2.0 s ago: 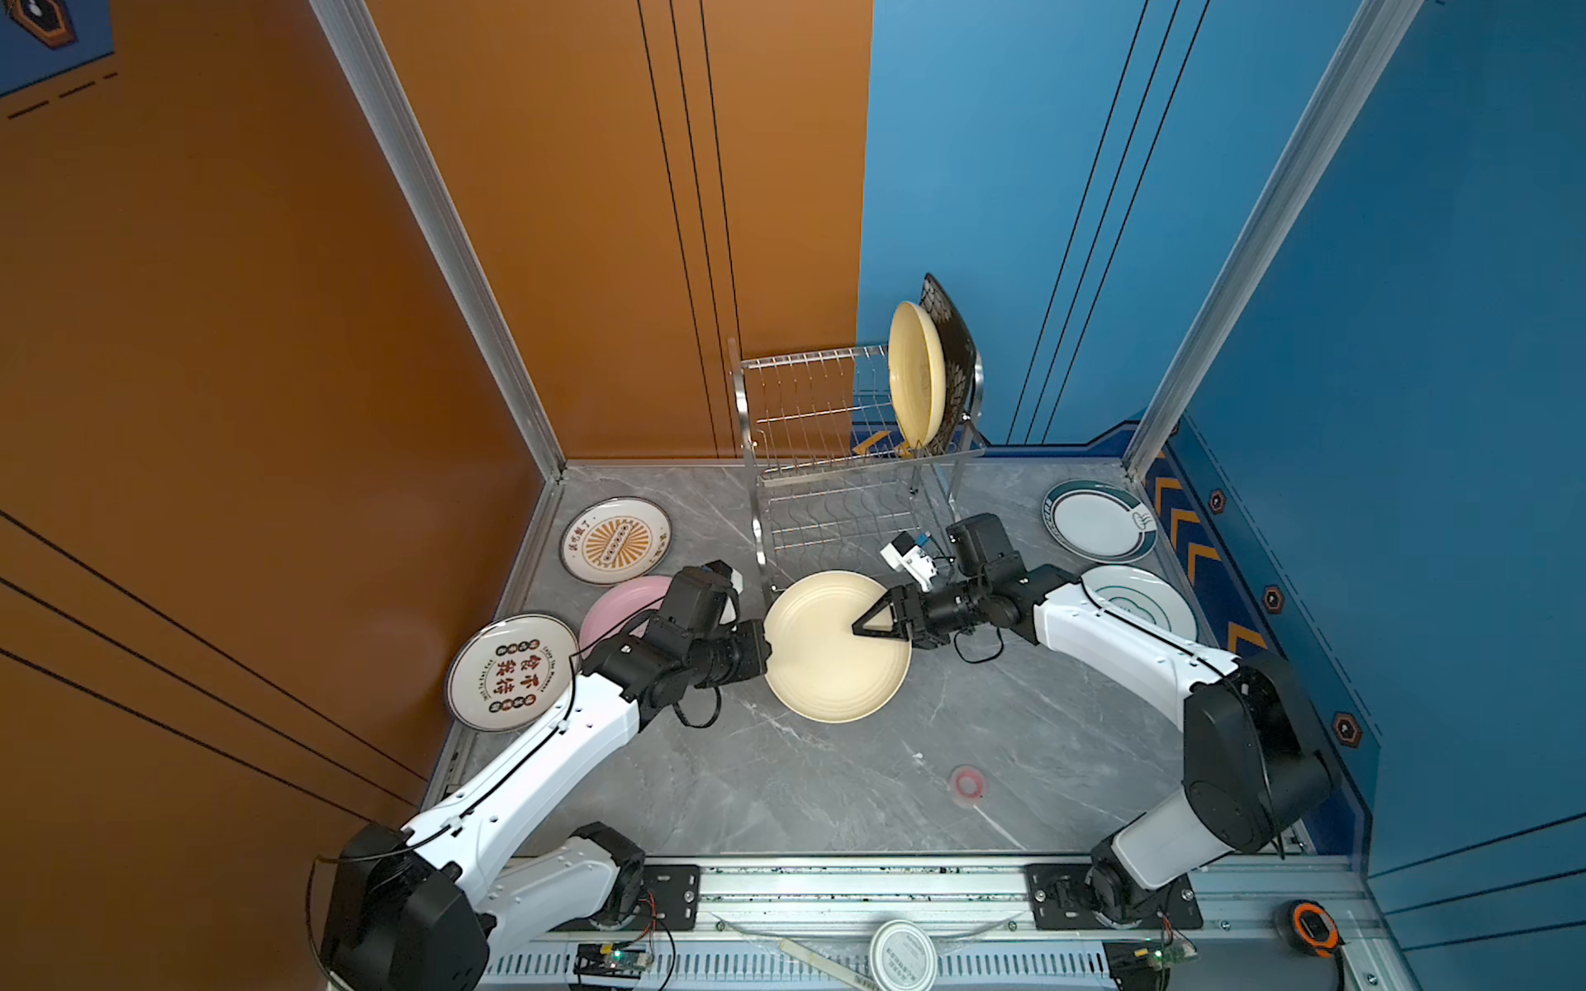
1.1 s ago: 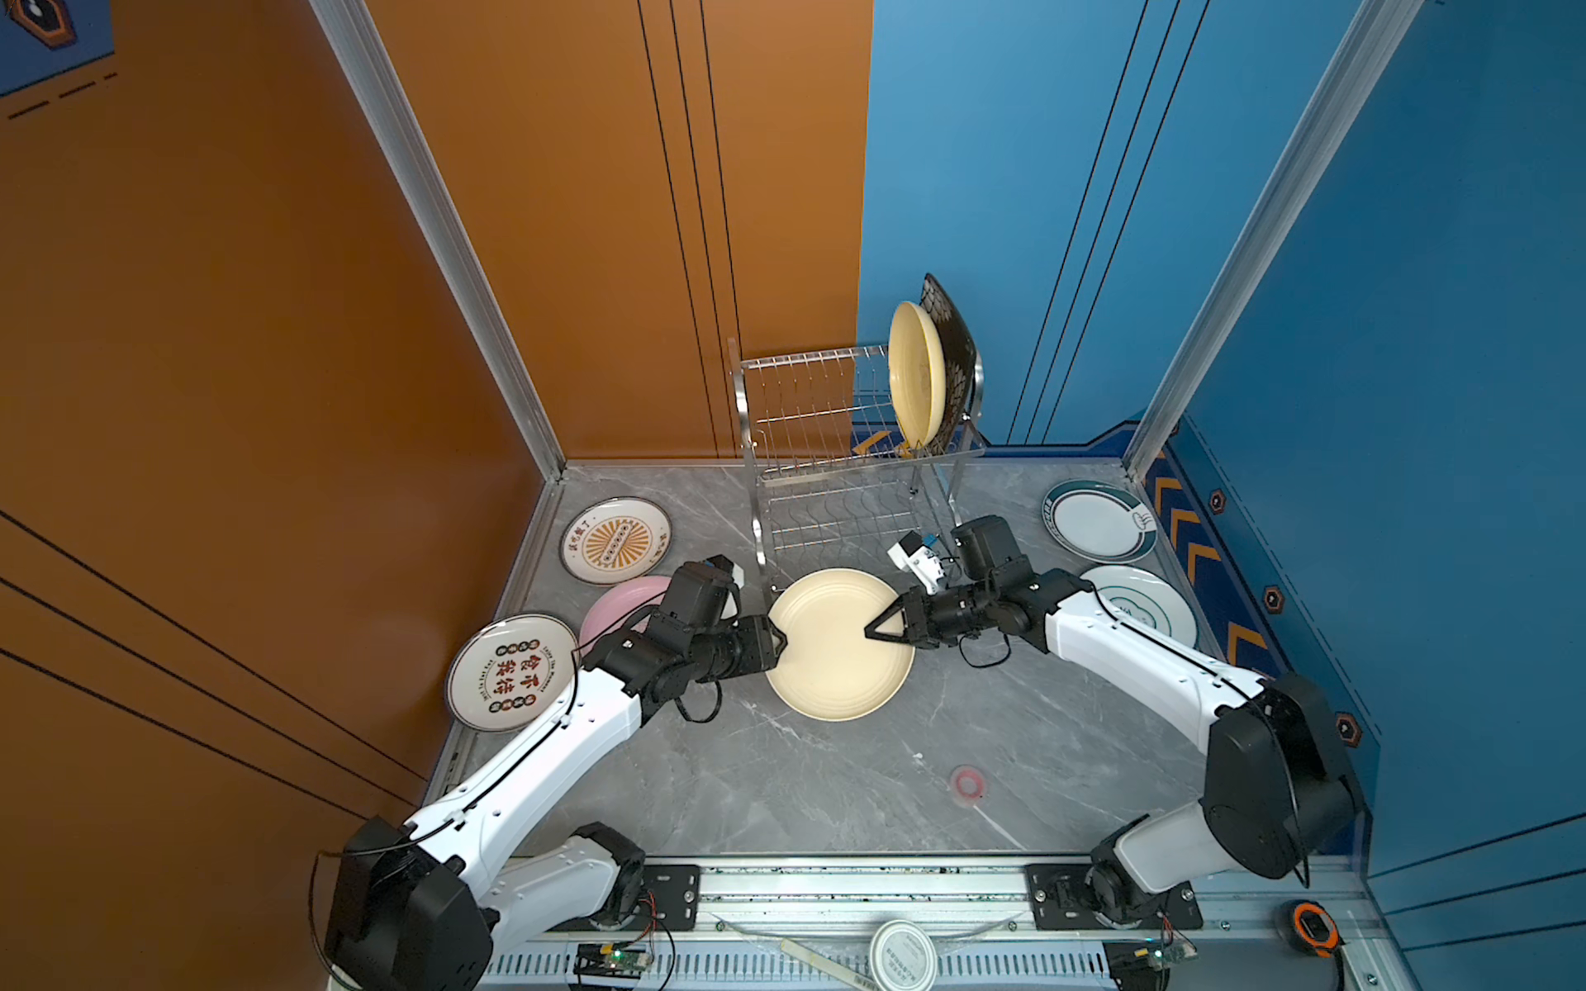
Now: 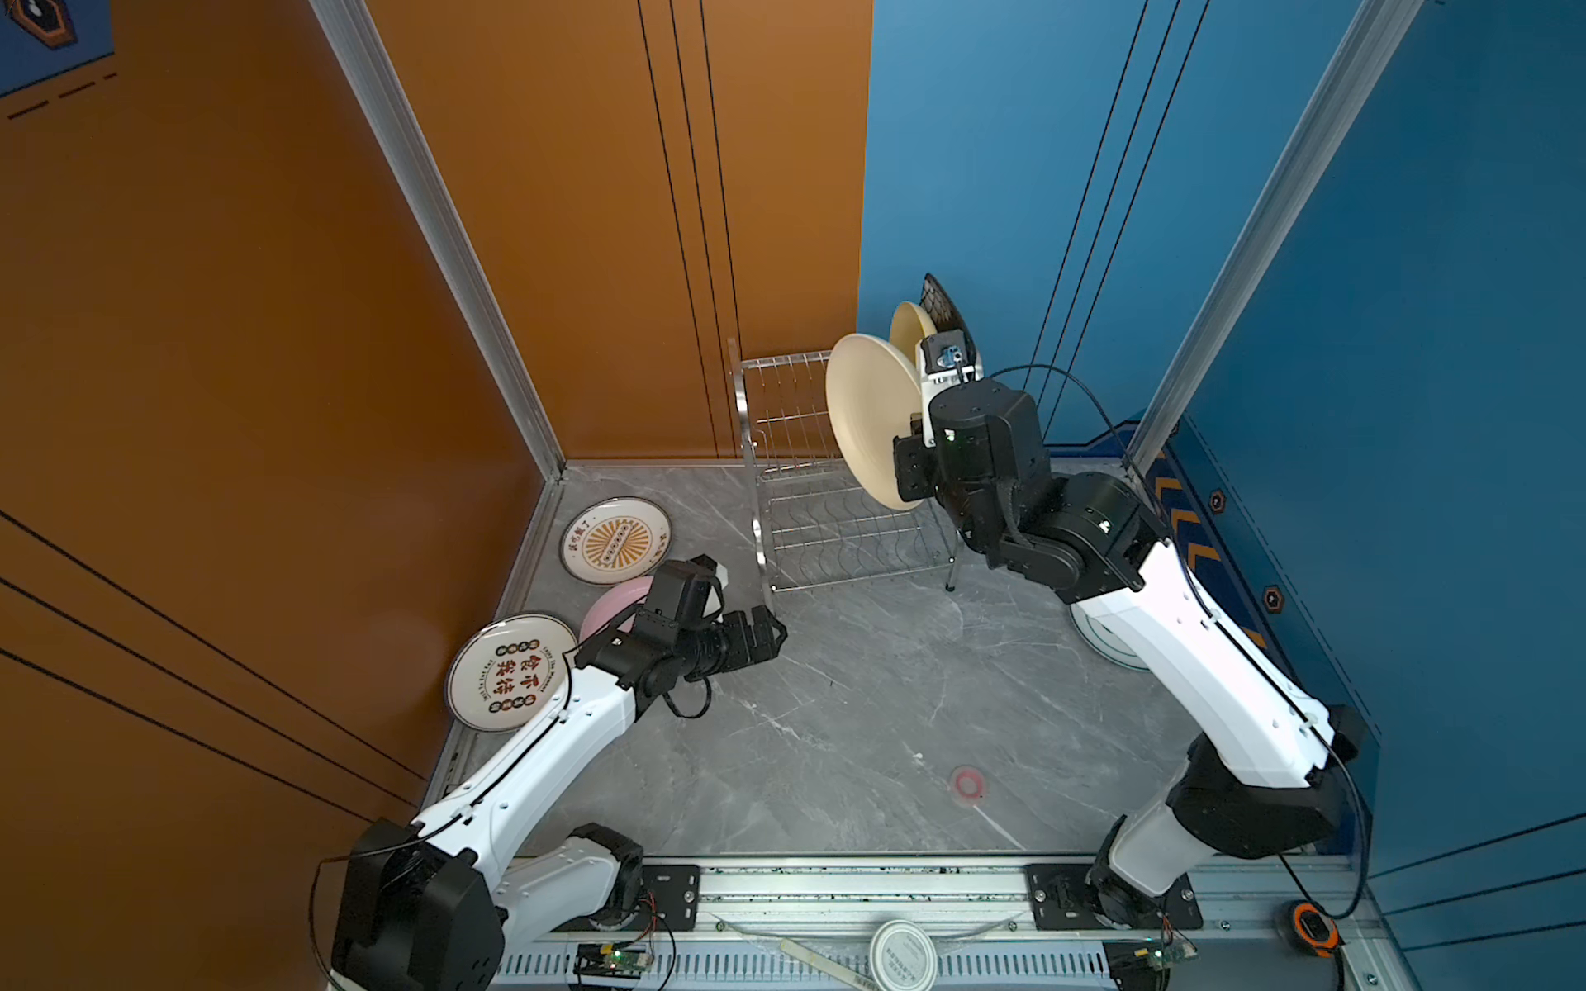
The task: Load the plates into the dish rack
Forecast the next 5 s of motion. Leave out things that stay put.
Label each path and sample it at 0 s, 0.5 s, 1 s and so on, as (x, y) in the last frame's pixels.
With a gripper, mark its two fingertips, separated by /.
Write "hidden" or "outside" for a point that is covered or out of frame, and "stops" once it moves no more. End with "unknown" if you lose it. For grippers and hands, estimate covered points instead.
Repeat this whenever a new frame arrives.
cream plate: (877, 421) (854, 367) (860, 358) (874, 358) (887, 361) (889, 369) (893, 374) stops
robot's left gripper: (731, 649)/(785, 632) (737, 649)/(790, 632) (734, 648)/(787, 630) (732, 649)/(784, 631) (729, 652)/(781, 633) (727, 654)/(778, 634) (726, 654)/(778, 634) (726, 654)/(777, 633) (726, 654)/(777, 633) (724, 653)/(776, 632) (671, 666)/(726, 636)
robot's right gripper: (916, 420)/(928, 417) (880, 353)/(891, 350) (890, 351)/(901, 348) (894, 354)/(904, 351) (909, 356)/(919, 354) (909, 368)/(919, 366) (907, 371)/(923, 368) (898, 372)/(921, 369) (897, 362)/(931, 357) (890, 354)/(932, 349) (916, 402)/(962, 397)

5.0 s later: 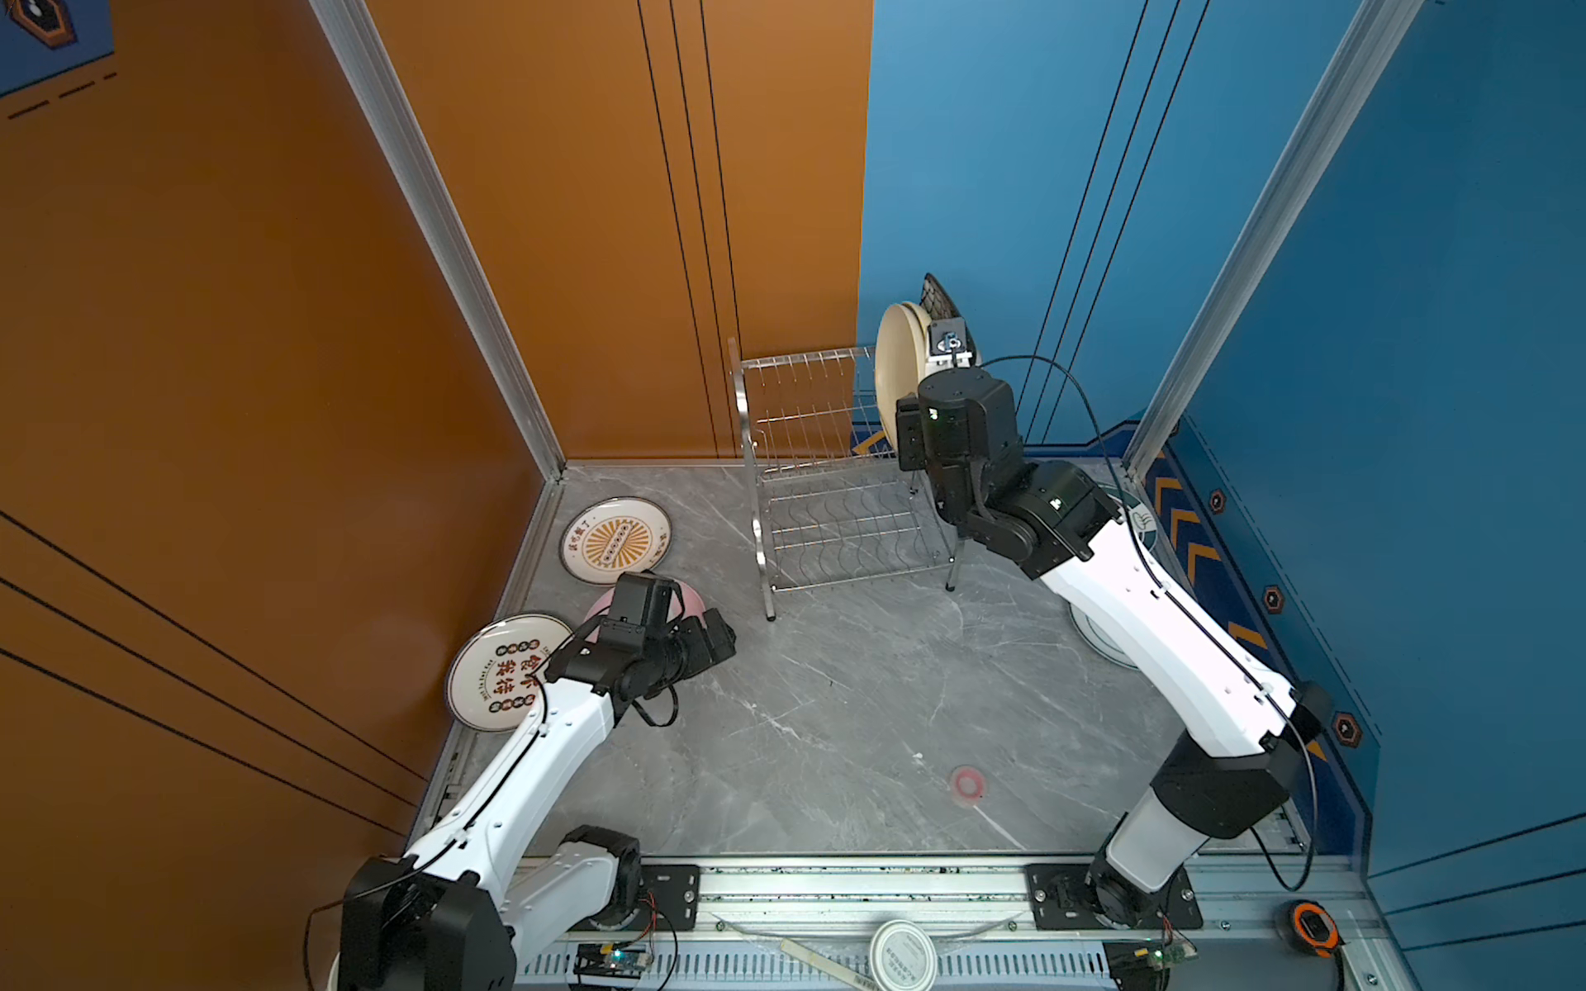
pink plate: (642, 629) (642, 629) (642, 629) (642, 629) (651, 625) (670, 619) (693, 615) (725, 612) (771, 612) (809, 611) (816, 608)
robot's left gripper: (678, 664)/(733, 635) (618, 694)/(665, 653) (603, 696)/(632, 663) (612, 688)/(633, 662) (619, 682)/(627, 671) (620, 670)/(622, 667) (625, 672)/(627, 669) (671, 648)/(674, 646) (730, 637)/(733, 636) (744, 621)/(747, 620) (751, 621)/(754, 620)
robot's right gripper: (913, 397)/(959, 392) (960, 495)/(1002, 497) (971, 546)/(1010, 552) (979, 549)/(1018, 556) (983, 548)/(1021, 556) (982, 552)/(1021, 561) (950, 565)/(996, 575) (887, 575)/(931, 584) (838, 587)/(870, 595) (831, 593)/(853, 601) (834, 596)/(844, 600)

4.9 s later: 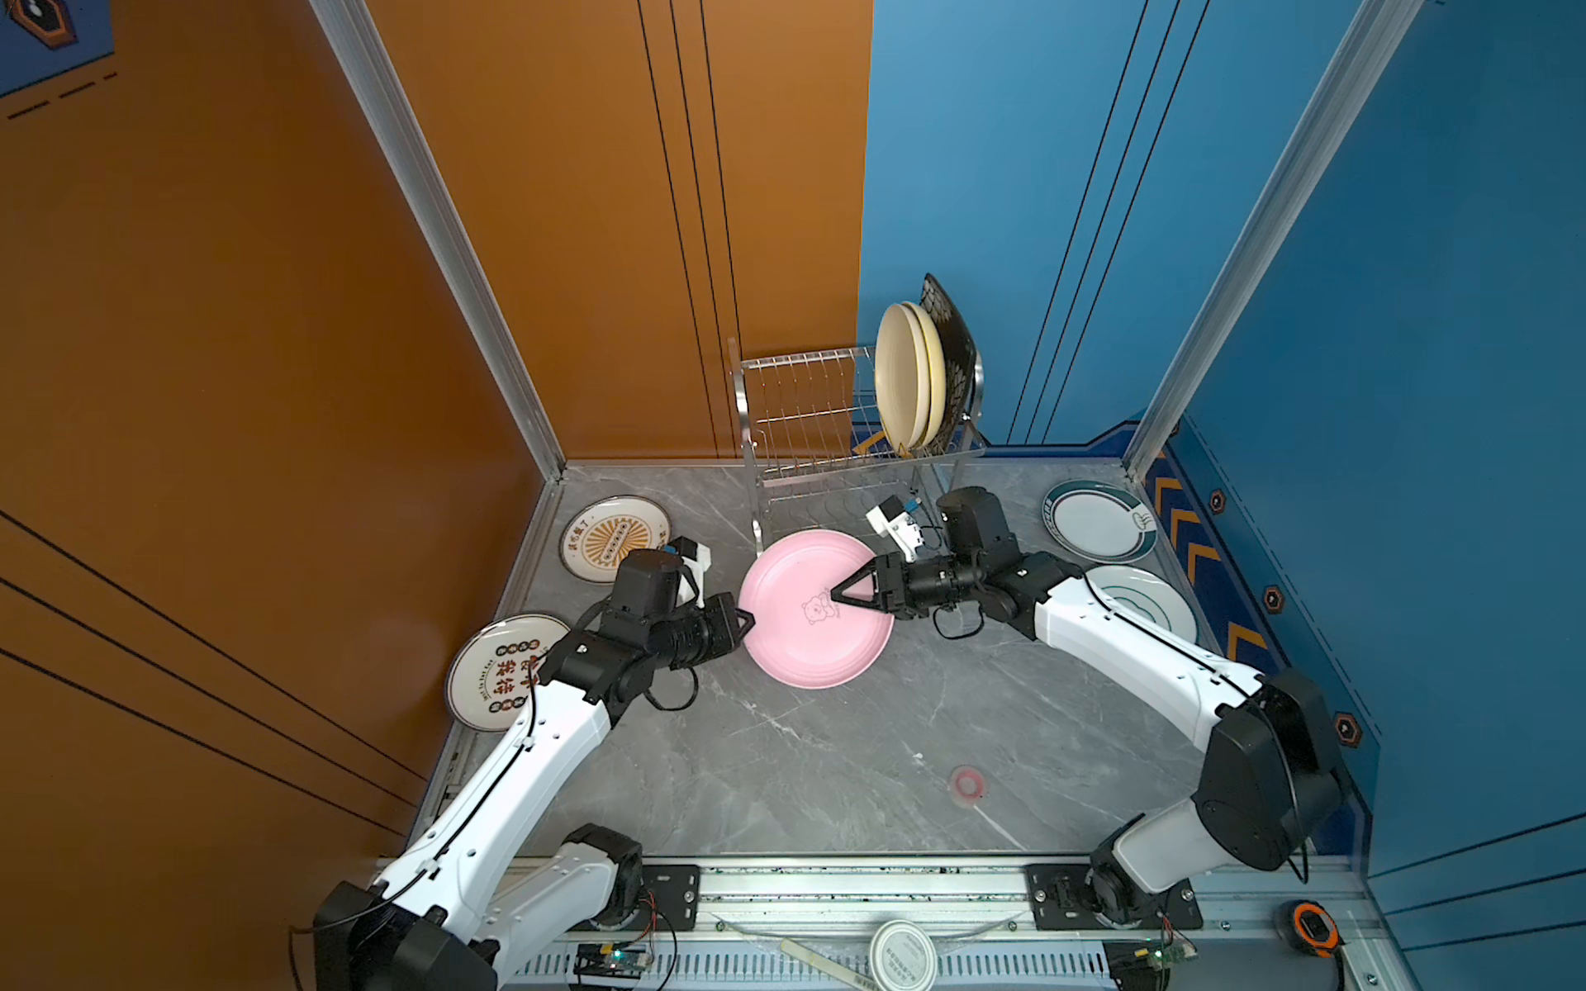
pink plate: (815, 609) (818, 605) (843, 569) (865, 481) (862, 407) (842, 368) (846, 362) (857, 361) (869, 362) (875, 373) (875, 377)
robot's left gripper: (751, 621)/(754, 620) (744, 614)/(757, 608) (700, 605)/(739, 584) (696, 627)/(745, 601) (703, 646)/(753, 622) stops
robot's right gripper: (832, 596)/(844, 601) (843, 597)/(848, 600) (873, 564)/(881, 564) (896, 481)/(907, 479) (895, 397)/(909, 394) (868, 362)/(881, 359) (882, 349)/(895, 346) (889, 354)/(900, 351) (892, 358)/(904, 356) (898, 367)/(909, 366) (897, 371)/(908, 370)

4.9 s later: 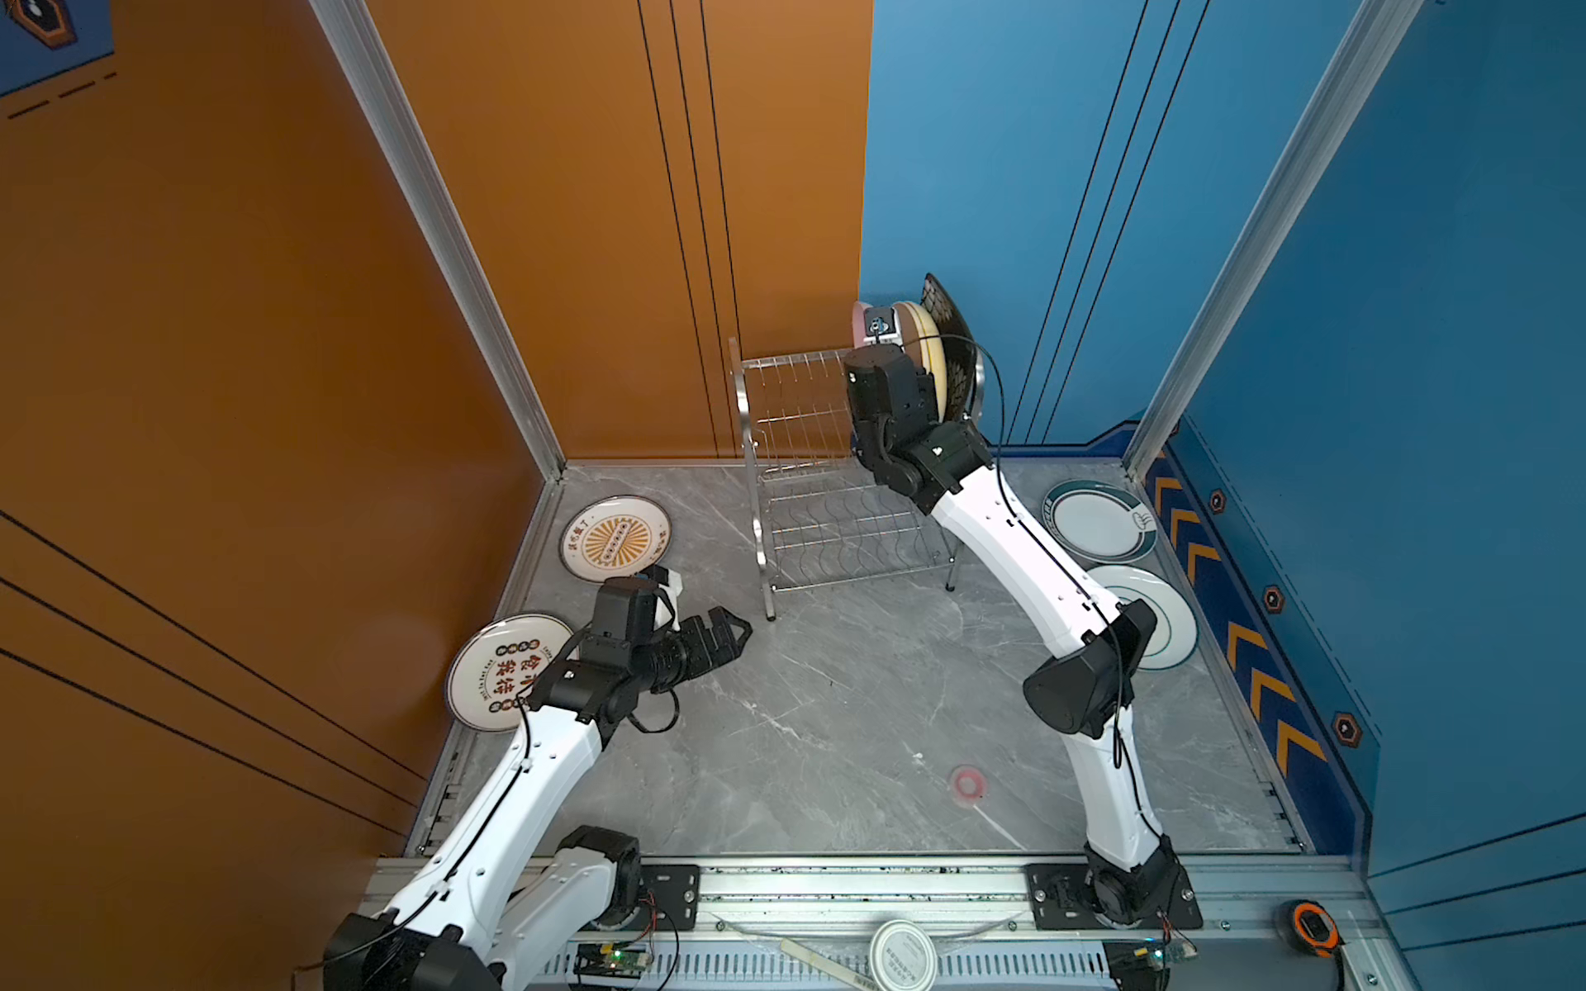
robot's left gripper: (700, 653)/(749, 629) (700, 653)/(749, 629) (700, 653)/(749, 629) (700, 653)/(749, 629) (709, 654)/(761, 633) (724, 656)/(777, 640) (739, 658)/(792, 645) (747, 657)/(801, 645) stops
robot's right gripper: (896, 371)/(908, 370) (891, 375)/(910, 372) (881, 374)/(911, 370) (881, 372)/(921, 366) (939, 428)/(984, 427) (1058, 528)/(1107, 545) (1153, 588)/(1201, 624) (1187, 608)/(1233, 655) (1178, 611)/(1225, 659) (1162, 621)/(1207, 668) (1141, 609)/(1184, 653)

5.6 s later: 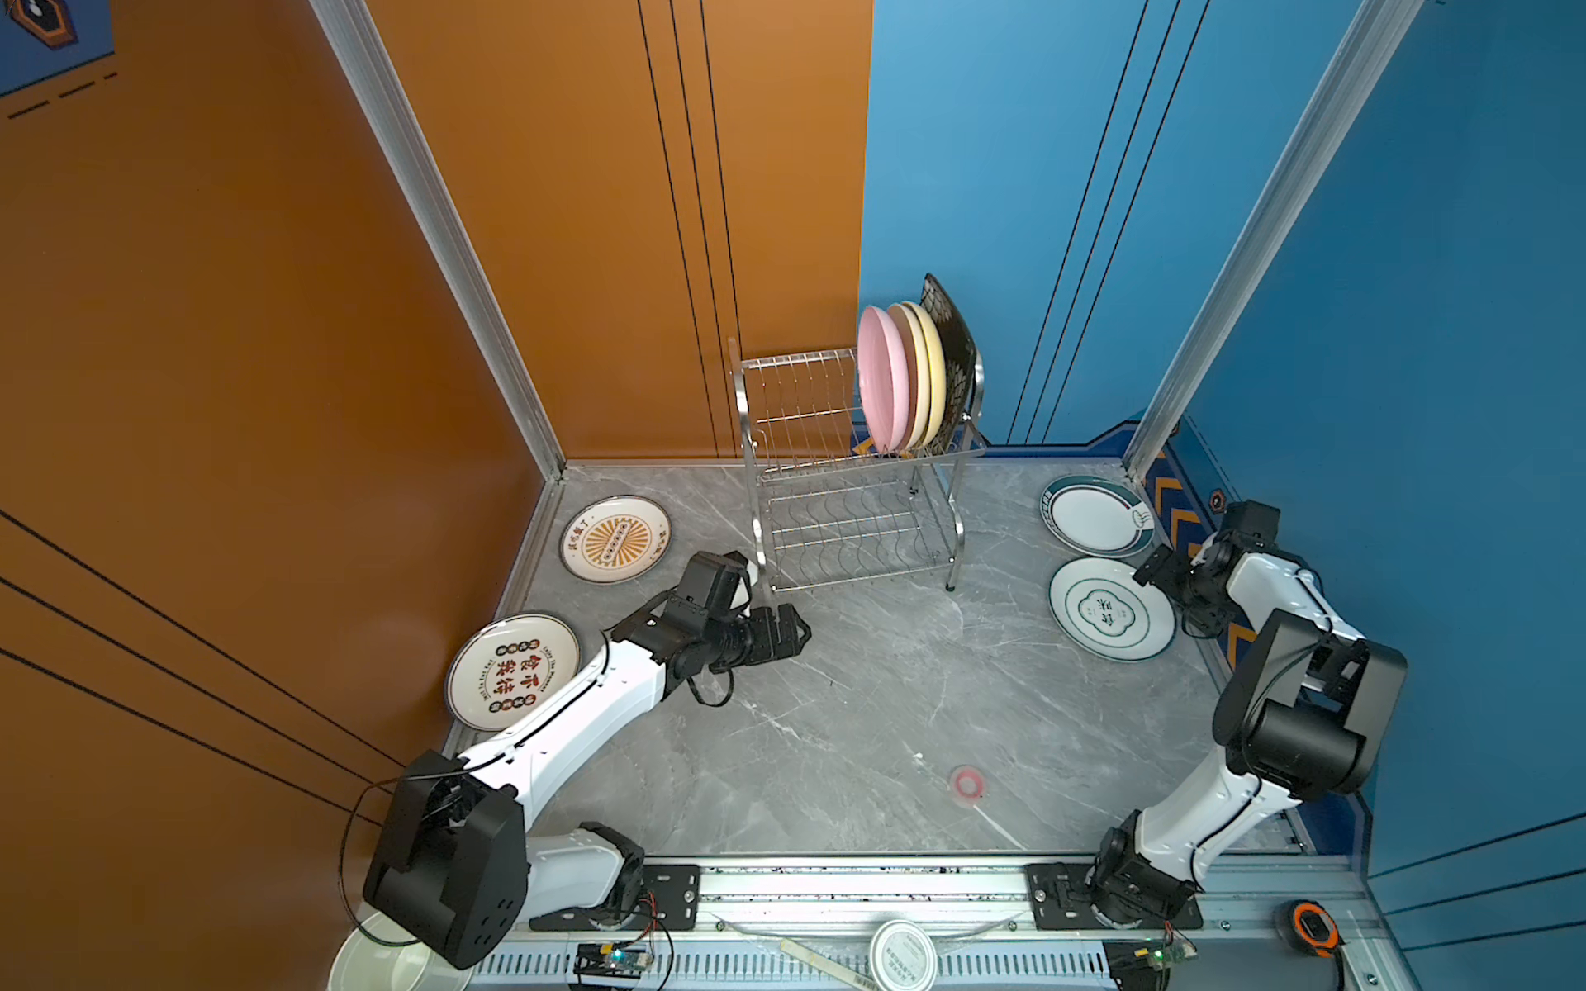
white plate with black characters: (1113, 609) (1113, 609) (1107, 612) (1069, 640) (1043, 661) (1041, 664) (1040, 663) (1035, 657) (1026, 645) (1001, 636) (976, 627)
robot's left gripper: (756, 646)/(810, 633) (760, 643)/(815, 630) (756, 640)/(811, 627) (756, 640)/(811, 627) (758, 639)/(812, 626) (762, 641)/(815, 628) (762, 640)/(815, 627) (763, 640)/(815, 627) (763, 638)/(816, 625) (774, 645)/(826, 634) (809, 634)/(854, 626)
robot's right gripper: (1138, 579)/(1187, 616) (1136, 564)/(1172, 588) (1117, 554)/(1150, 577) (1077, 576)/(1108, 599) (1065, 618)/(1100, 651) (1075, 654)/(1103, 694) (1076, 663)/(1094, 697) (1075, 674)/(1082, 690) (1072, 683)/(1073, 686) (1081, 670)/(1083, 673) (1028, 654)/(1030, 656)

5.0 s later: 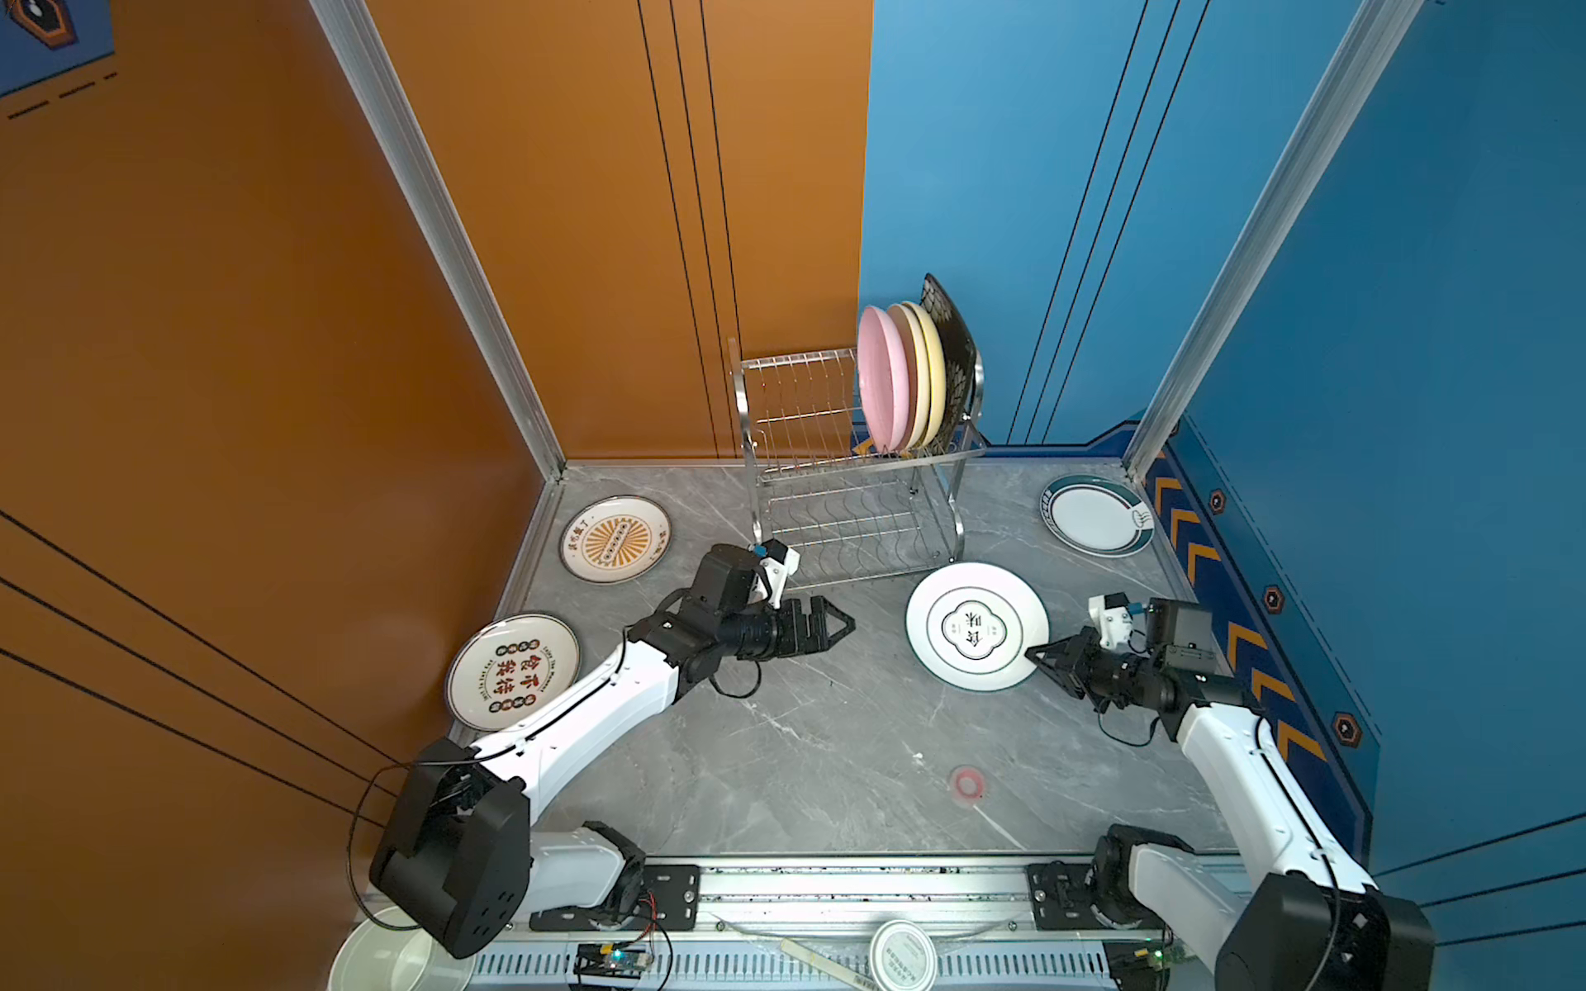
white plate with black characters: (976, 627) (935, 613) (894, 600) (878, 595) (882, 596) (882, 593) (900, 575) (884, 486) (862, 430) (842, 390) (830, 367)
robot's left gripper: (808, 634)/(854, 626) (832, 624)/(863, 616) (843, 617)/(849, 615) (844, 611)/(848, 609) (847, 612)/(851, 611) (839, 618)/(852, 611) (765, 612)/(804, 595) (735, 619)/(780, 602) stops
robot's right gripper: (1028, 654)/(1030, 656) (957, 632)/(959, 634) (931, 617)/(933, 618) (920, 607)/(928, 615) (907, 586)/(913, 592) (906, 583)/(907, 584) (938, 561)/(941, 562) (919, 483)/(925, 483) (891, 383)/(899, 382) (843, 362)/(850, 361) (864, 349)/(869, 349)

